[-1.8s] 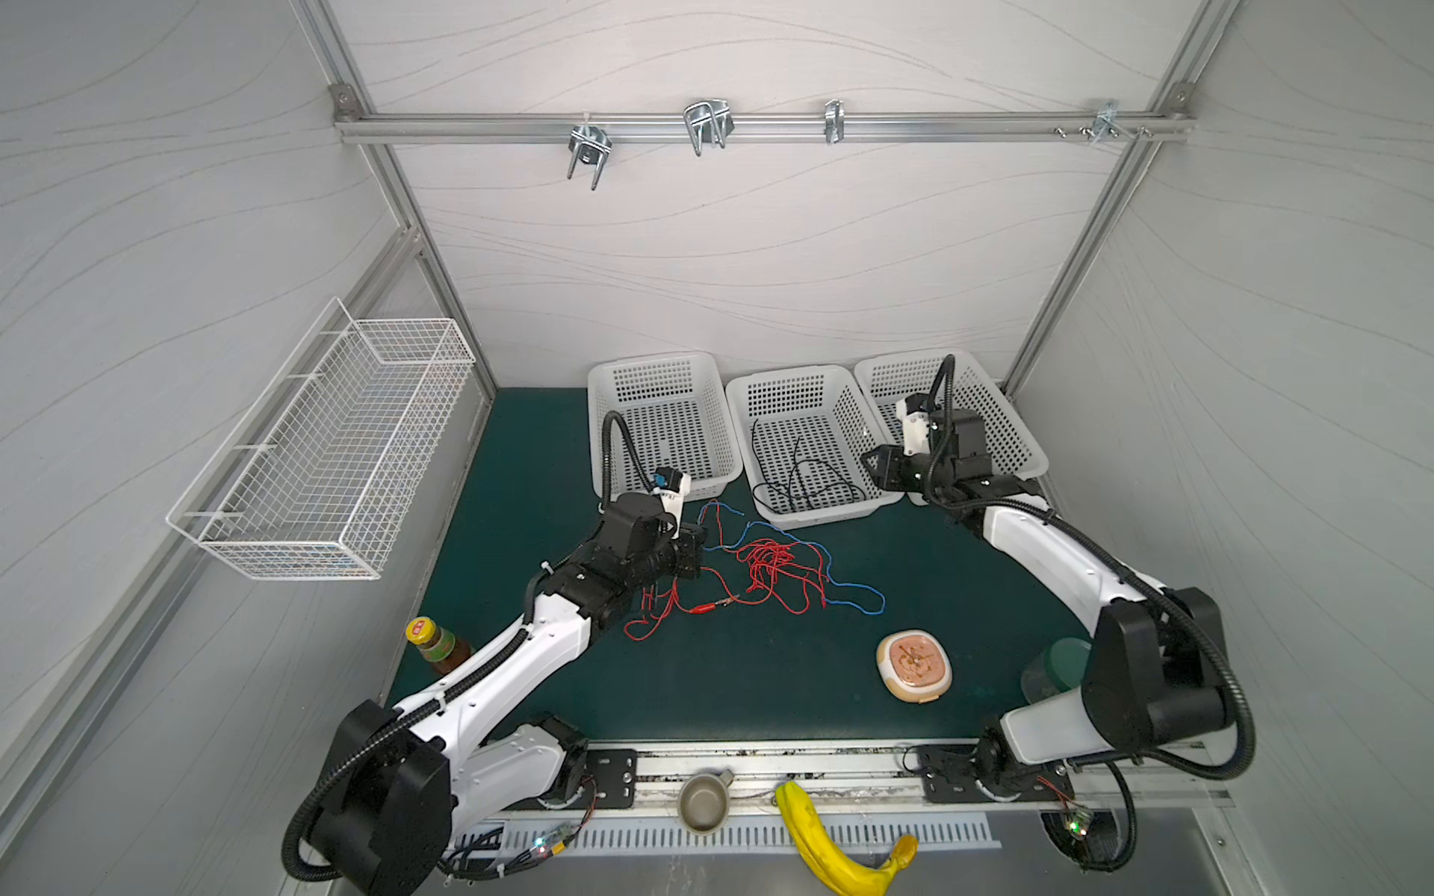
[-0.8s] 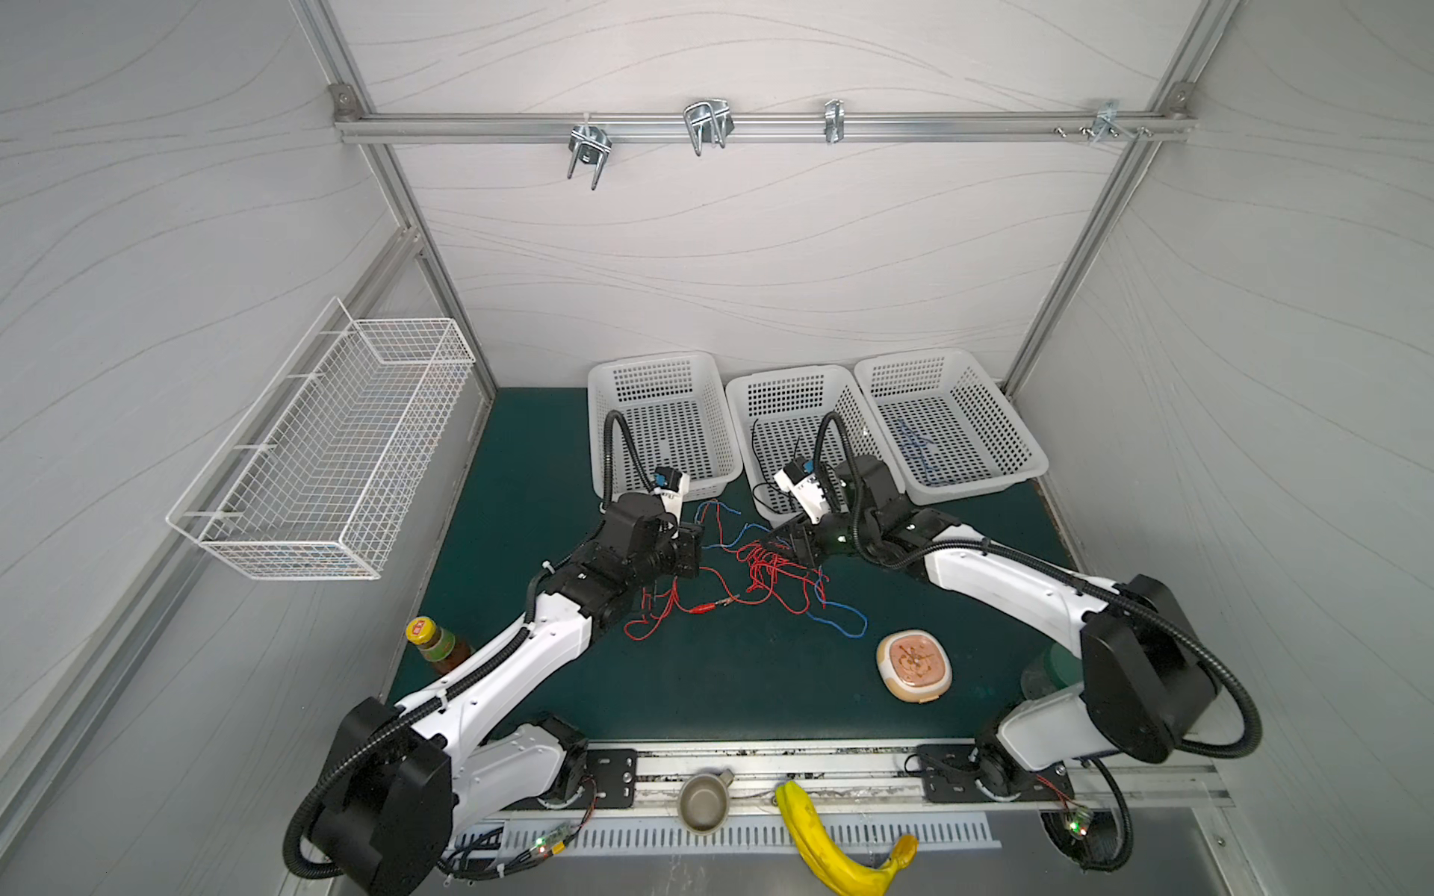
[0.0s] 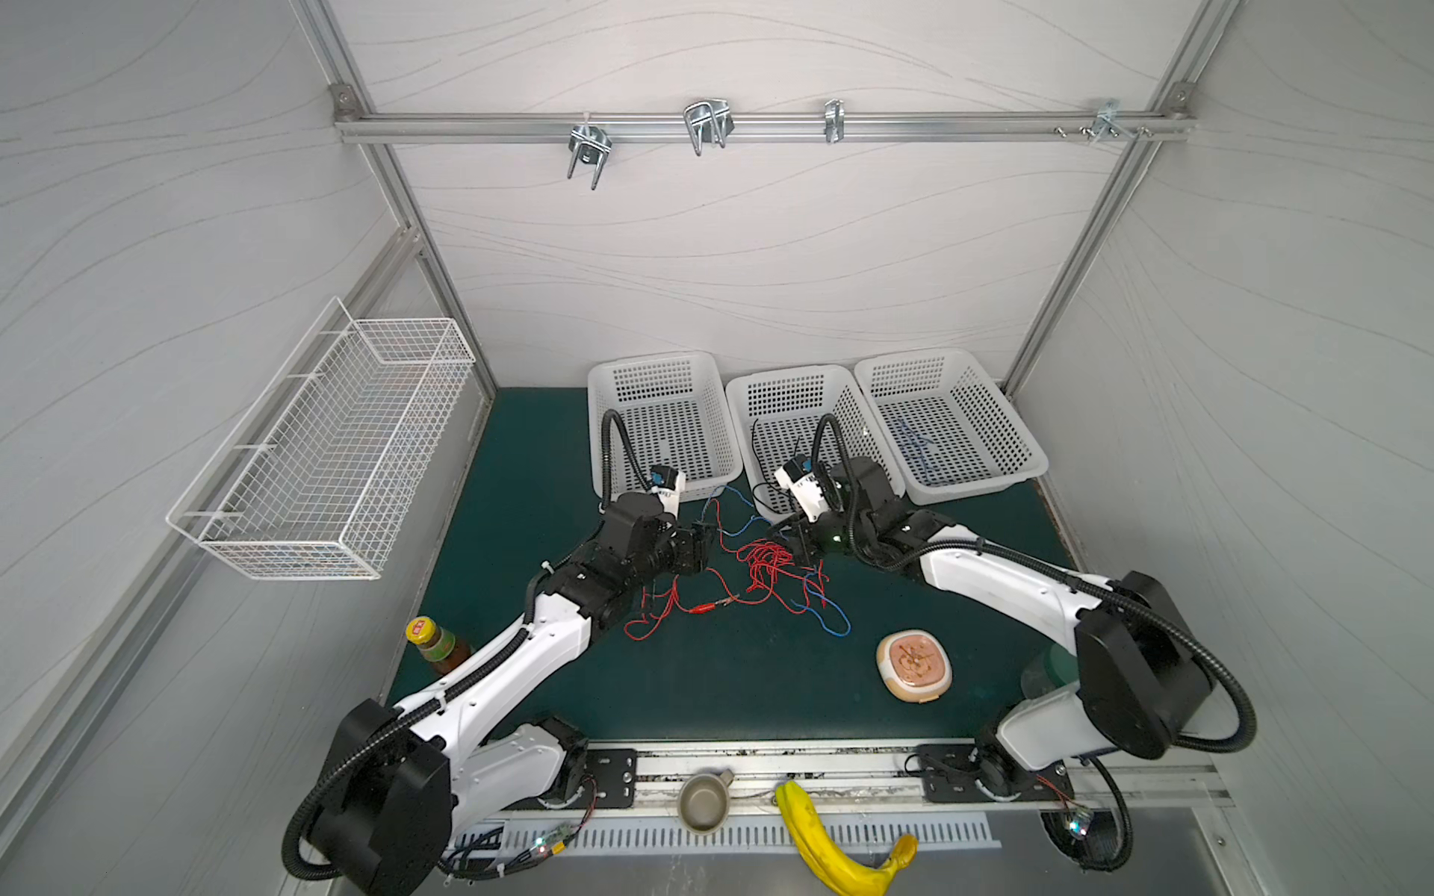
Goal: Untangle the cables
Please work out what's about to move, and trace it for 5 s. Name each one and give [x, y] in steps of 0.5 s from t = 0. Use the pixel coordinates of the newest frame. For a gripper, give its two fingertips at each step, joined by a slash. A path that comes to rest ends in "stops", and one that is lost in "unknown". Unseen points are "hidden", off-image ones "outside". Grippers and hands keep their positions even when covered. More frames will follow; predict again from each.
blue cable: [789, 562] [855, 540] [904, 457] [912, 449] [919, 440] stops
left gripper: [710, 531]/[708, 562] [712, 531]/[708, 563] [710, 533]/[705, 564] [707, 534]/[703, 564] [705, 535]/[701, 564] [702, 539]/[697, 568] [692, 556]/[688, 586] [685, 569]/[680, 596] [669, 586]/[657, 612] [662, 590]/[648, 617] [657, 591]/[644, 618]
right gripper: [775, 529]/[782, 538] [837, 489]/[841, 498] [916, 453]/[918, 462] [925, 445]/[927, 455] [934, 437]/[936, 448] [922, 433]/[927, 459] [859, 470]/[870, 500] [788, 540]/[801, 566] [717, 577]/[733, 600] [701, 579]/[716, 599] [699, 574]/[711, 592]

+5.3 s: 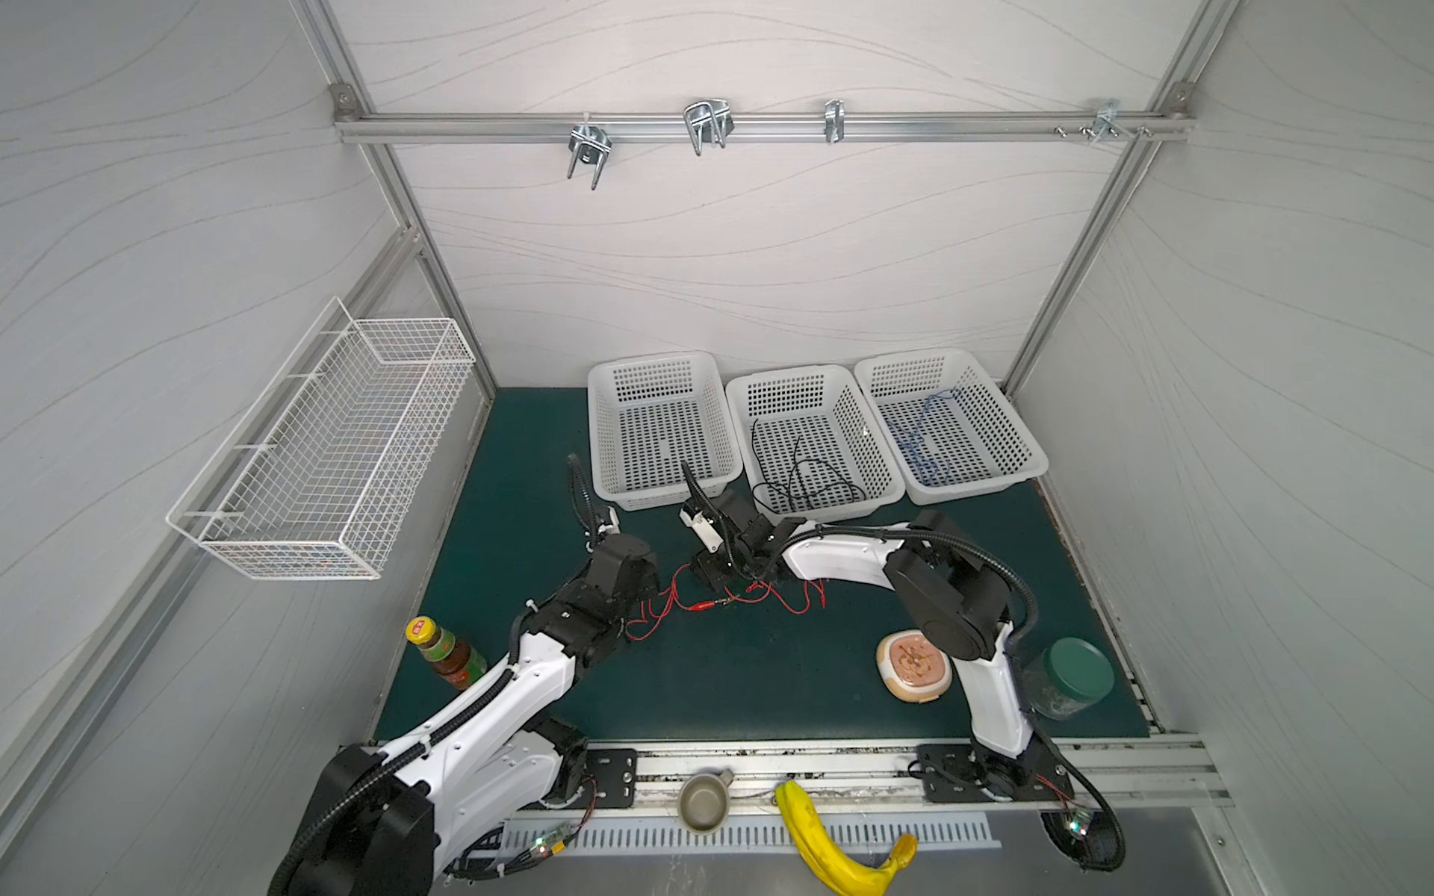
red cable with clip: [708, 589] [703, 576] [710, 559] [724, 517] [736, 490] [737, 477] [737, 467] [750, 479] [767, 498] [760, 502] [752, 501]
red cable: [782, 587] [783, 587] [785, 585] [789, 580] [789, 580] [790, 580] [791, 580] [790, 580] [776, 588] [755, 601] [752, 603]
left gripper: [654, 591]/[641, 618] [653, 591]/[641, 618] [660, 585]/[649, 612] [686, 570]/[677, 601] [731, 555]/[718, 594] [758, 551]/[745, 589] [781, 549]/[770, 583] [779, 526]/[770, 553] [770, 506]/[766, 516] [764, 484]/[759, 493] [756, 482]/[751, 491]
right gripper: [697, 571]/[708, 587] [705, 561]/[712, 570] [719, 536]/[725, 545] [735, 482]/[740, 490] [753, 456]/[757, 465] [754, 445]/[759, 454] [753, 436]/[757, 445] [772, 460]/[776, 476] [804, 500]/[809, 530] [806, 539]/[816, 569] [772, 577]/[788, 603]

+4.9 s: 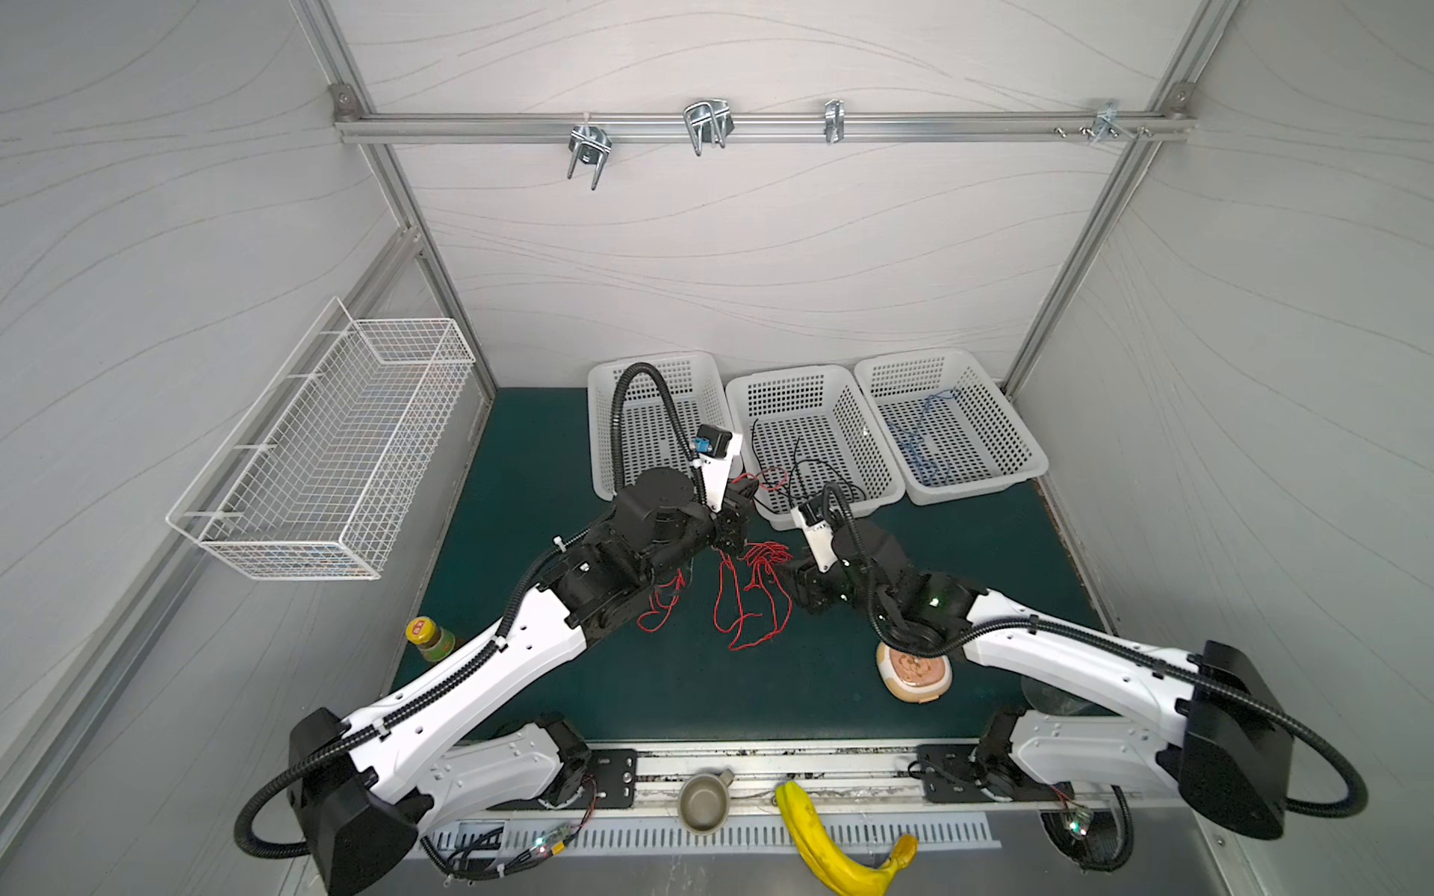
red cable with clip: [755, 502] [742, 497] [737, 495] [735, 498] [712, 496] [671, 485] [659, 484] [629, 464] [651, 453] [658, 454] [664, 452]
red cable: [753, 603] [751, 603] [748, 598] [744, 574] [763, 567] [782, 587] [770, 586] [750, 584] [744, 583] [750, 569] [760, 551]
left gripper: [757, 484]/[753, 493] [751, 477]/[746, 486] [746, 475]/[742, 484] [743, 484]/[739, 493] [717, 491]/[713, 500] [682, 454]/[678, 463] [673, 452]/[669, 461] [660, 388]/[655, 397] [665, 381]/[661, 390] [687, 429]/[683, 449] [717, 454]/[714, 486]
right gripper: [784, 573]/[800, 600] [739, 587]/[755, 612] [737, 589]/[748, 605] [742, 571]/[749, 582] [761, 556]/[768, 568] [766, 572]/[773, 583] [756, 583]/[762, 594] [747, 584]/[754, 595] [740, 578]/[747, 589] [747, 568]/[754, 579] [760, 553]/[766, 564]

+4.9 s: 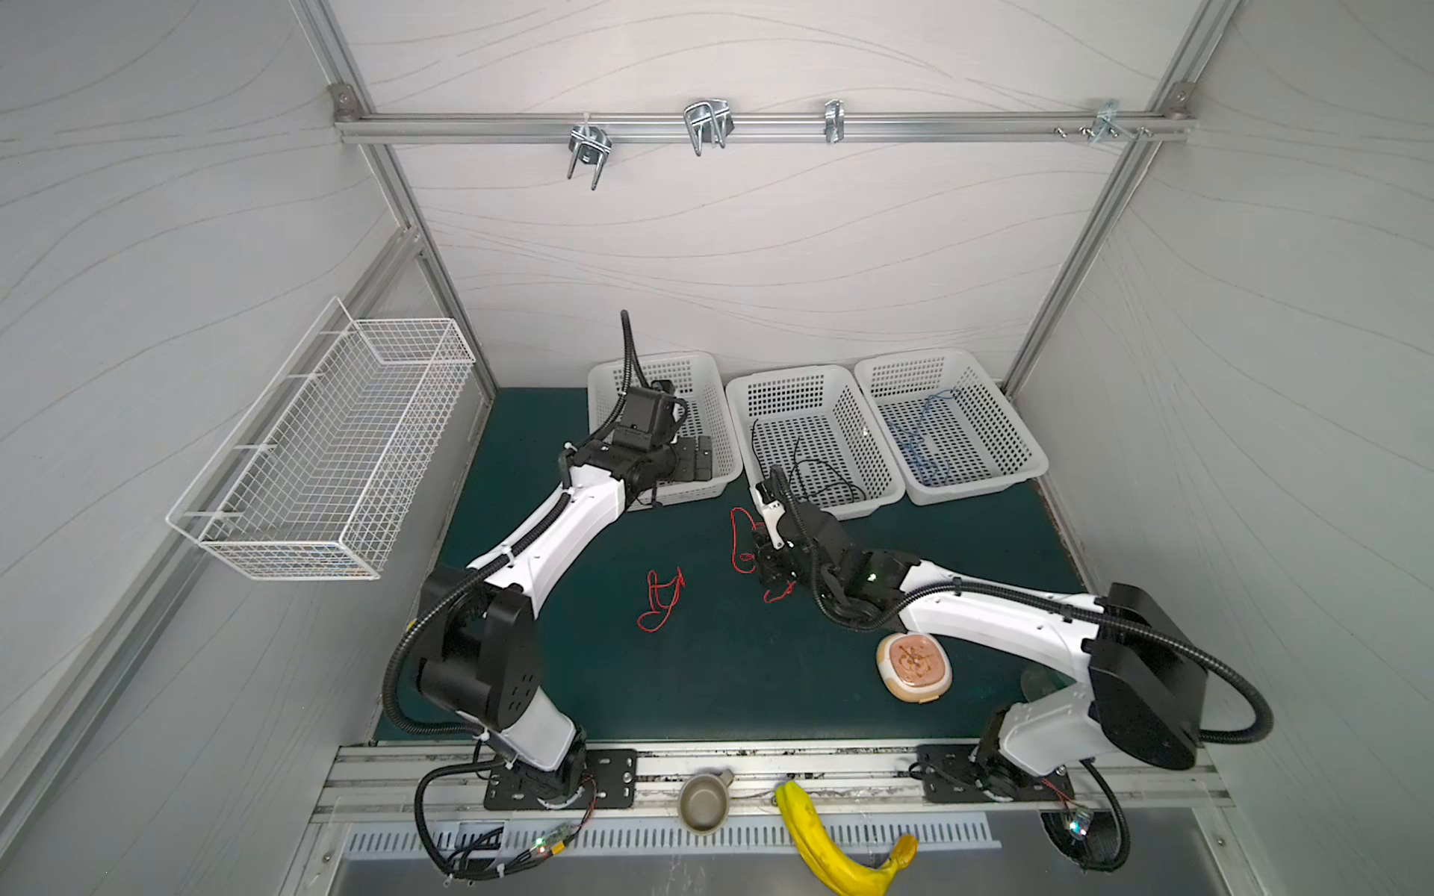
red cable: [757, 553] [768, 540] [751, 529] [741, 519] [734, 484] [702, 450] [668, 466] stops
left gripper: [713, 444]/[710, 475] [735, 497]/[728, 531] [748, 517]/[739, 547] [730, 508]/[724, 522] [709, 470]/[704, 481] [687, 445]/[681, 455] [662, 443]/[651, 455] [670, 441]/[654, 461] [682, 448]/[678, 479] [684, 477]/[679, 508] [679, 482]/[674, 513]
right gripper: [757, 558]/[764, 569] [771, 533]/[775, 544] [755, 522]/[760, 533] [750, 520]/[756, 533] [778, 518]/[794, 546] [788, 541]/[803, 571] [766, 559]/[781, 586] [719, 564]/[737, 589] [691, 571]/[708, 594] [681, 574]/[693, 591] [686, 576]/[690, 585]

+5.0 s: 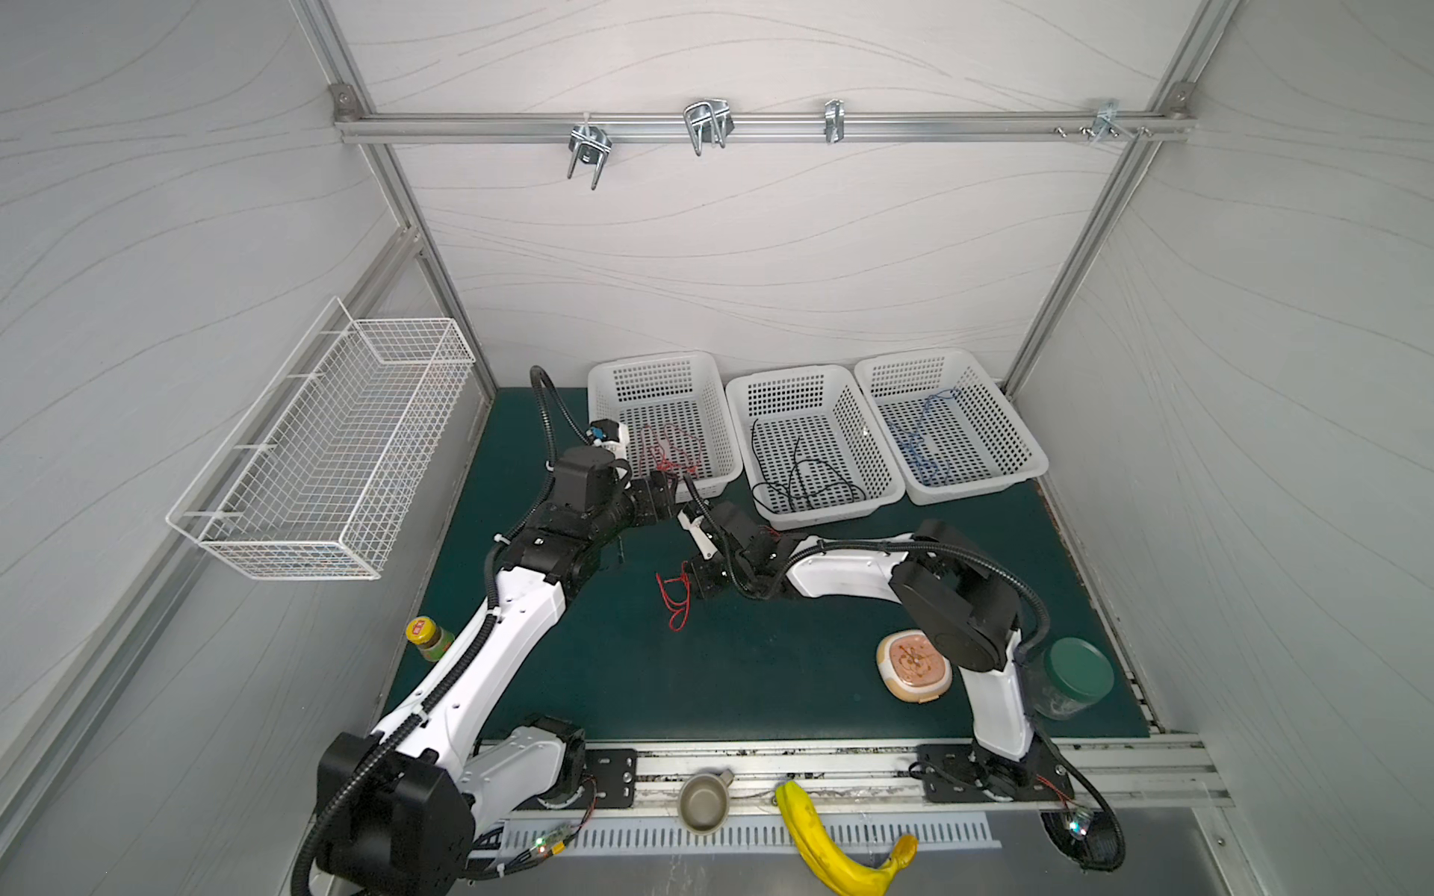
short red cable: [674, 596] [686, 576] [690, 493] [686, 452] stops
left gripper: [679, 482]/[674, 513] [681, 491]/[677, 522] [681, 497]/[677, 529] [679, 497]/[674, 529] [679, 502]/[674, 533] [713, 522]/[704, 557] [743, 539]/[734, 575] [753, 536]/[746, 568] [751, 538]/[745, 569] [757, 539]/[752, 571] [766, 534]/[756, 570]
right gripper: [686, 576]/[690, 585] [699, 547]/[704, 556] [706, 473]/[710, 484] [708, 435]/[713, 450] [697, 446]/[708, 470] [734, 485]/[745, 513] [791, 561]/[804, 588] [774, 553]/[786, 576] [776, 555]/[783, 568] [780, 572]/[786, 583] [780, 576]/[786, 587]

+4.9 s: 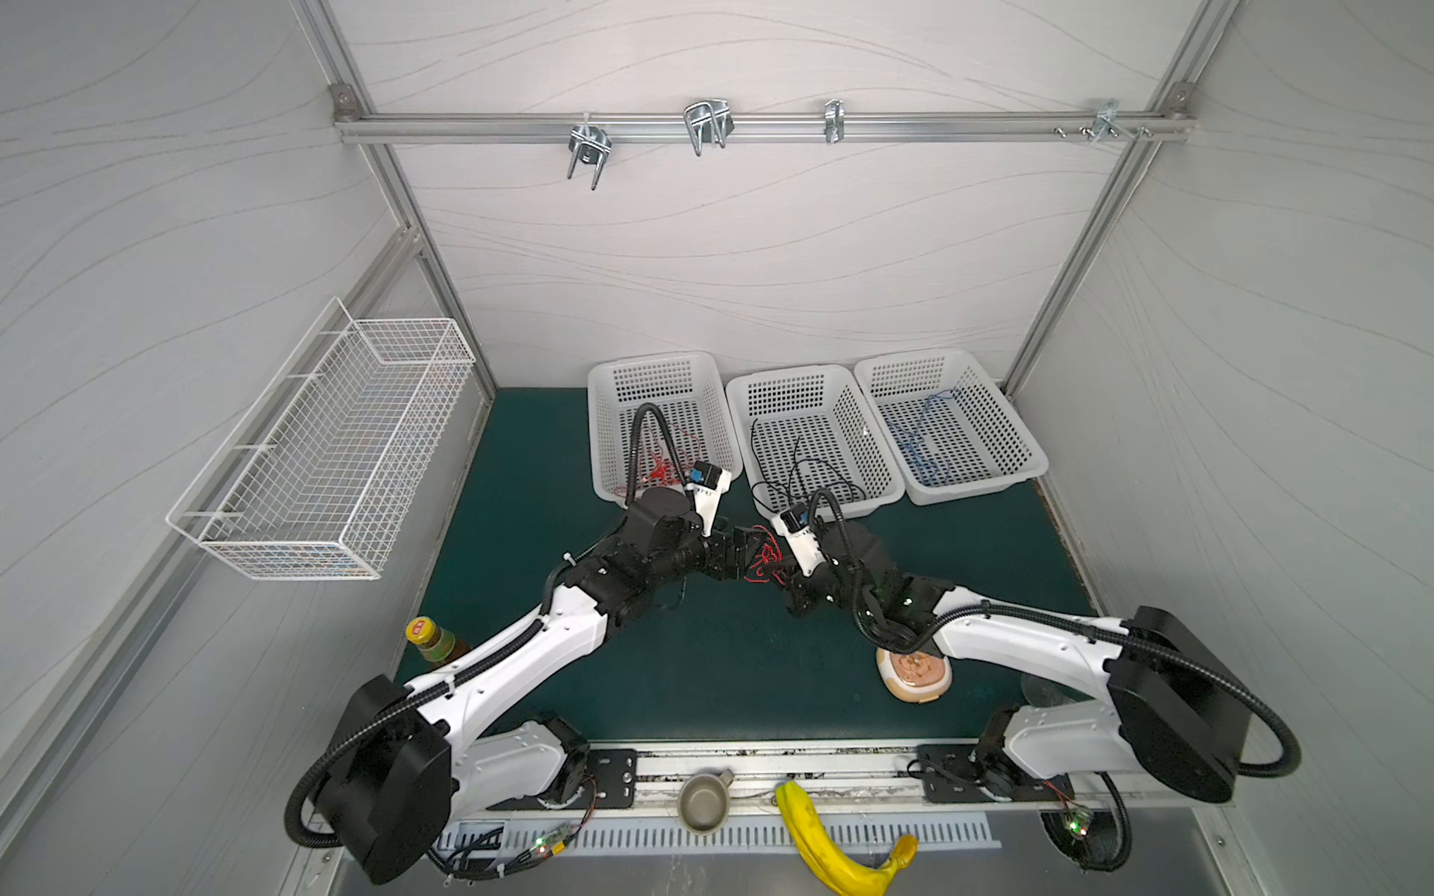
bundled red cable: [766, 558] [764, 562] [762, 555] [741, 521] [729, 508] [678, 465] stops
left gripper: [766, 535]/[757, 571] [764, 532]/[751, 565] [759, 532]/[751, 547] [735, 505]/[730, 517] [726, 492]/[722, 503] [681, 443]/[675, 455] [673, 456]/[661, 472] [674, 470]/[666, 493] [669, 488]/[663, 517] [643, 528]/[589, 542] [635, 540]/[551, 542]
right gripper: [780, 576]/[786, 587] [780, 578]/[787, 590] [779, 573]/[791, 598] [776, 562]/[793, 598] [778, 562]/[795, 598] [780, 562]/[798, 598] [797, 560]/[814, 598] [813, 555]/[828, 592] [839, 547]/[851, 582] [898, 540]/[904, 572] [906, 533]/[912, 562]

